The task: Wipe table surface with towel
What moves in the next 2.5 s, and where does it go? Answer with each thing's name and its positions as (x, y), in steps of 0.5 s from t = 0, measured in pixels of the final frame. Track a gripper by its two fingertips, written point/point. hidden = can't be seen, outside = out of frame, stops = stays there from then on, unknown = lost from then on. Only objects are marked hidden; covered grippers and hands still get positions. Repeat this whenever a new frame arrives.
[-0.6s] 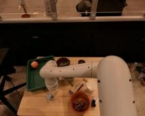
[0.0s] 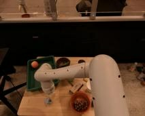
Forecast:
small grey-blue towel: (48, 101) (55, 101) (56, 97) (52, 99) (53, 104) (55, 102)
robot's right gripper: (50, 99)/(50, 99) (57, 100)/(56, 99) (59, 94)/(59, 94) (54, 97)/(53, 97) (55, 103)/(55, 102) (56, 102)/(56, 102)

